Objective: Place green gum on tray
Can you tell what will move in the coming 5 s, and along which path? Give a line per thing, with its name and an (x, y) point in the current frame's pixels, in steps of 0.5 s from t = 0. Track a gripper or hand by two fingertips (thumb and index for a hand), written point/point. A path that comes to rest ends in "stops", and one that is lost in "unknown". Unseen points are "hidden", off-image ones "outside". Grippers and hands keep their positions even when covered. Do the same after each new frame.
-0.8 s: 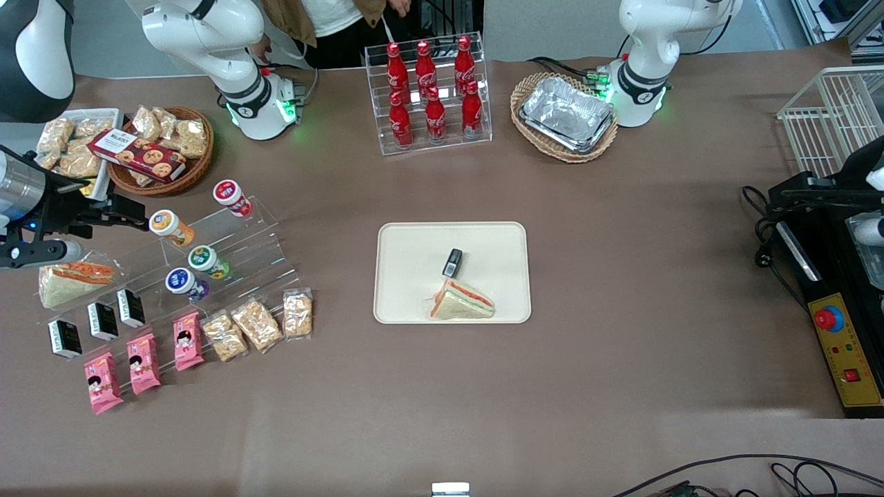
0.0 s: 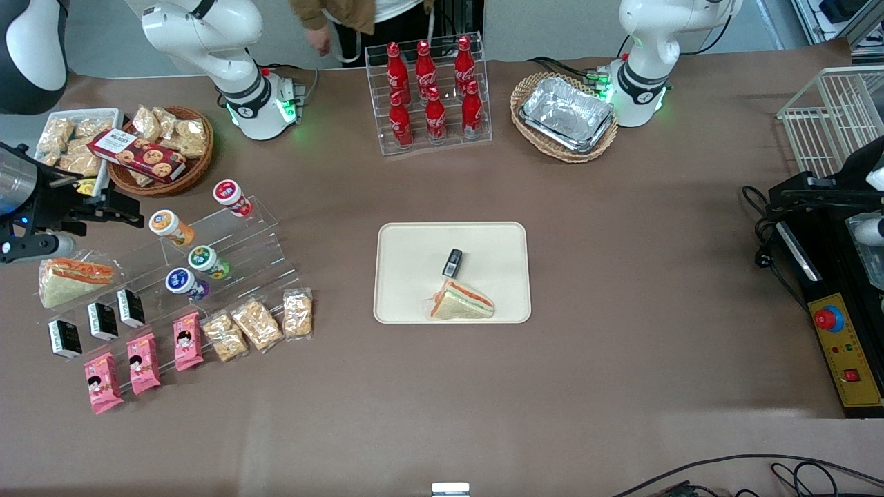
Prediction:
green gum bottle: (209, 261) (209, 261) (209, 261) (209, 261) (209, 261) (209, 261) (208, 260) (196, 250) (161, 224) (230, 209) (312, 195)
human hand on the left: (329, 46)/(323, 55) (352, 24)/(348, 34) (343, 19)/(339, 28) (340, 18)/(337, 28) (342, 17)/(337, 31) (337, 15)/(330, 34) outside (338, 7)/(332, 14) (388, 23)/(383, 35) (397, 24)/(391, 36) (401, 23)/(395, 34)
gripper: (90, 230)/(142, 223) (100, 219)/(149, 212) (146, 228)/(188, 222) (172, 252)/(211, 248) (185, 254)/(222, 250) (188, 259)/(224, 255) (198, 264)/(221, 260) (184, 251)/(208, 246) (144, 222)/(171, 216) (181, 182)/(209, 177) (286, 167)/(314, 166)

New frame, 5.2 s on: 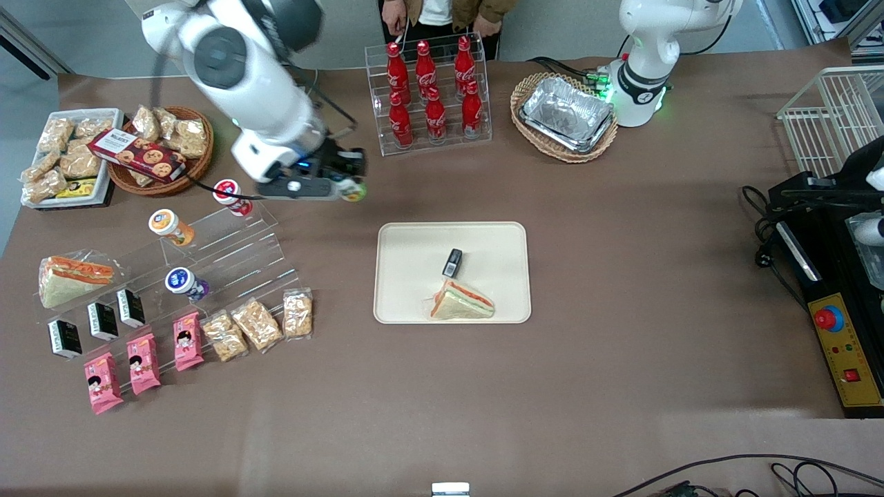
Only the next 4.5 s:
green gum bottle: (348, 189) (398, 214) hidden hidden (402, 244) stops
human hand on the left: (403, 22)/(396, 33) (376, 23)/(367, 36) (315, 27)/(311, 37) (317, 32)/(314, 42) (330, 35)/(327, 47) (320, 33)/(317, 44) (310, 30)/(306, 42) (300, 30)/(295, 41) (289, 32)/(285, 43) (282, 33)/(278, 44)
human hand on the right: (478, 25)/(482, 36) (512, 40)/(517, 50) (422, 32)/(429, 43) (406, 32)/(412, 43) (410, 33)/(416, 45) (409, 27)/(415, 38) (407, 20)/(414, 32) (402, 17)/(409, 28) (392, 18)/(400, 29) (385, 19)/(394, 30)
gripper: (331, 178)/(358, 178) (386, 210)/(410, 210) (391, 230)/(413, 229) (393, 238)/(414, 238) (392, 244)/(414, 244) (376, 252)/(412, 253) (310, 245)/(350, 249) (239, 210)/(285, 216) (154, 202)/(204, 202) unknown

